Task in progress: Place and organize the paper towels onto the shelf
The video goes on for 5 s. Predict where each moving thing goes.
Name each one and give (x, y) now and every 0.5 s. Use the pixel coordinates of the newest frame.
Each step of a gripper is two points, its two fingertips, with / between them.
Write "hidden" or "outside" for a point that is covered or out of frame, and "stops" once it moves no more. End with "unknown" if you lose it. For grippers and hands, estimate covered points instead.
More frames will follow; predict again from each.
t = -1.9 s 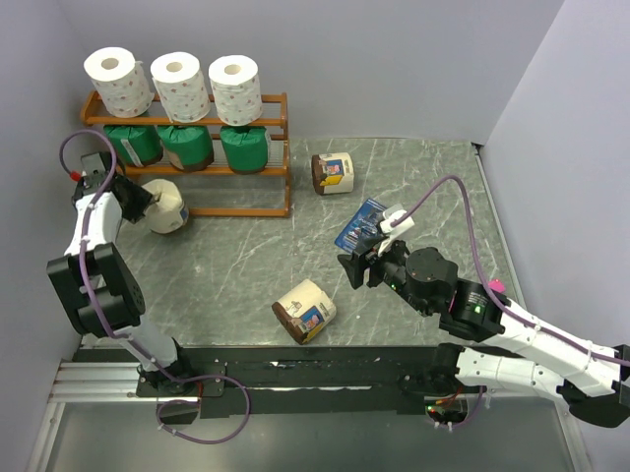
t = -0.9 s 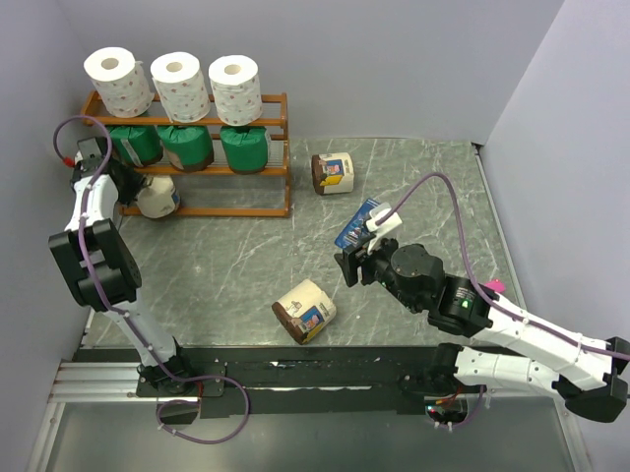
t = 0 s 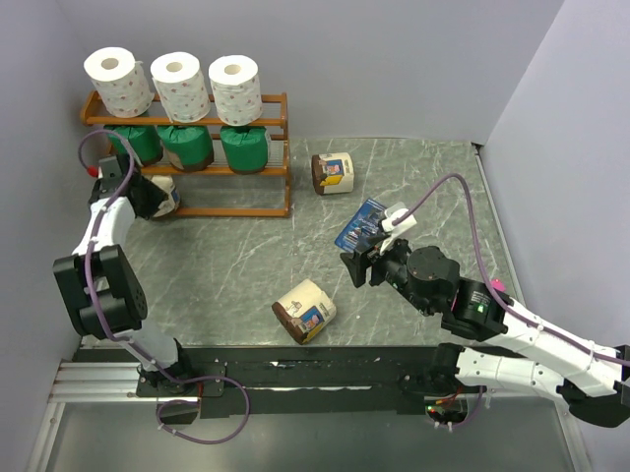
cream and brown wrapped paper roll: (304, 311) (304, 311) (304, 311) (304, 311) (304, 311) (304, 311) (301, 312) (293, 301) (261, 276) (251, 279) (254, 279)
robot's left gripper: (157, 208)/(165, 198) (149, 204)/(155, 195) (139, 206)/(147, 193) (170, 210)/(195, 193) (192, 237)/(219, 225) (191, 237)/(218, 225) (189, 237)/(217, 225) (177, 243)/(206, 227) (170, 248)/(198, 228) (194, 251)/(219, 236) (222, 271)/(245, 258)
robot's right gripper: (342, 253)/(366, 238) (337, 254)/(361, 239) (338, 258)/(362, 244) (314, 292)/(340, 270) (314, 288)/(334, 272) (310, 310)/(323, 297) (308, 314)/(315, 304) (298, 296)/(304, 289) (253, 270)/(264, 261) (250, 271)/(269, 253) (283, 275)/(303, 257)

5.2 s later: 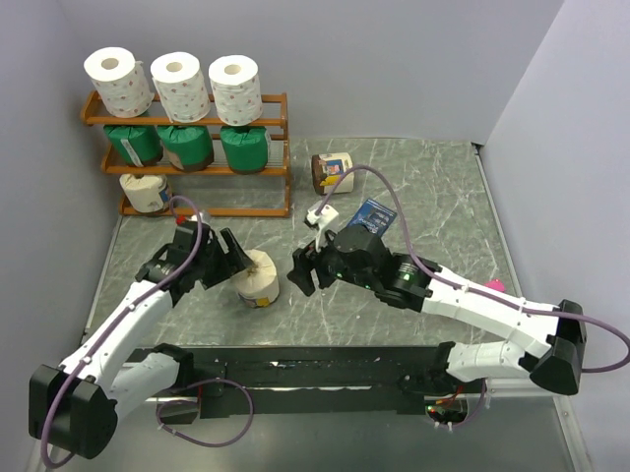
cream and brown wrapped paper roll: (255, 278) (238, 258) (220, 237) (203, 218) (195, 206) (194, 200) (195, 198) stops
robot's left gripper: (228, 275)/(252, 263) (234, 283)/(252, 273) (223, 257)/(235, 248) (184, 229)/(194, 218) (176, 211)/(185, 201) (177, 210)/(187, 199) (175, 201)/(188, 185) (167, 195)/(187, 171) (168, 210)/(189, 187) (179, 225)/(193, 210) (176, 220)/(185, 211)
robot's right gripper: (289, 274)/(309, 256) (297, 272)/(319, 255) (305, 272)/(326, 255) (315, 270)/(337, 252) (320, 269)/(343, 251) (323, 269)/(345, 251) (322, 269)/(344, 251) (324, 270)/(346, 250) (326, 268)/(347, 248) (324, 268)/(345, 248) (323, 264)/(345, 244)

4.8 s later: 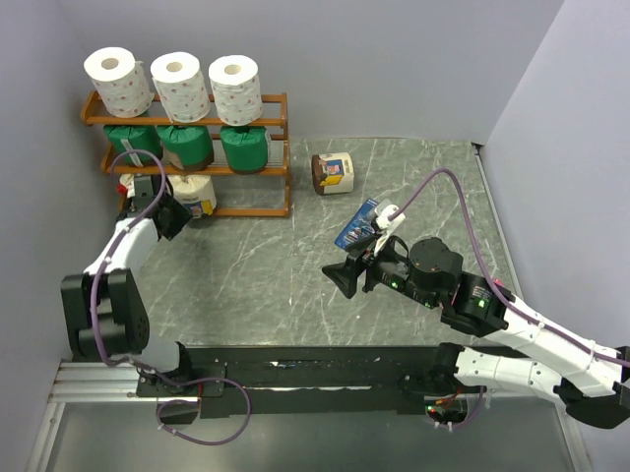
cream and brown wrapped paper roll: (333, 173) (333, 173) (333, 173) (333, 173) (333, 173) (333, 173) (333, 173) (332, 173) (331, 174) (329, 177) (331, 187)
robot's left gripper: (180, 228)/(189, 218) (178, 210)/(186, 201) (181, 226)/(194, 210) (186, 219)/(212, 204) (214, 239)/(238, 233) (208, 234)/(233, 231) (205, 234)/(231, 230) (204, 235)/(231, 230) (203, 235)/(230, 230) (202, 235)/(229, 230) (196, 237)/(224, 230)
robot's right gripper: (323, 266)/(345, 246) (324, 261)/(347, 241) (309, 257)/(333, 238) (318, 223)/(343, 212) (345, 192)/(367, 188) (350, 169)/(365, 171) (349, 162)/(358, 168) (341, 157)/(349, 164) (336, 161)/(341, 168) (334, 165)/(335, 168) (337, 182)/(340, 184)

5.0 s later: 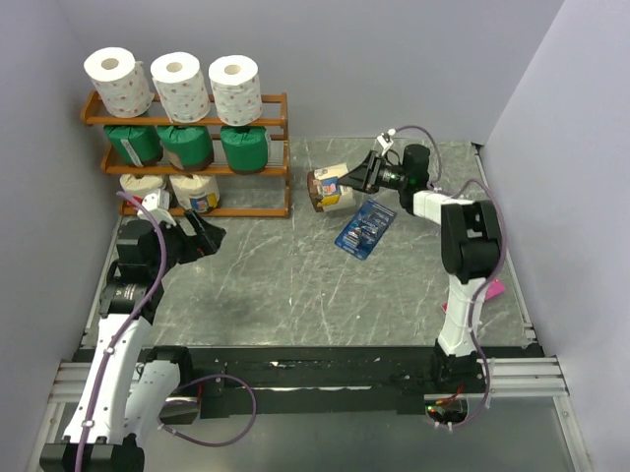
cream and brown wrapped paper roll: (331, 188) (288, 217) (256, 213) (252, 210) (250, 206) (250, 202) (250, 199) (251, 197) (252, 195) hidden hidden
robot's left gripper: (194, 237)/(223, 230) (156, 240)/(188, 225) (141, 244)/(171, 225) (139, 246)/(169, 226) (139, 246)/(169, 226) (138, 246)/(169, 226) (138, 246)/(168, 226) (138, 246)/(168, 226) (137, 246)/(167, 226) (137, 246)/(167, 226) (153, 238)/(184, 224)
robot's right gripper: (337, 181)/(340, 183) (290, 224)/(296, 218) (255, 218)/(259, 209) (248, 223)/(250, 211) (246, 218)/(248, 205) (242, 215)/(244, 202) (240, 206)/(243, 192) (242, 191)/(245, 176) (244, 197)/(247, 179) (247, 205)/(252, 179) (263, 219)/(275, 195)

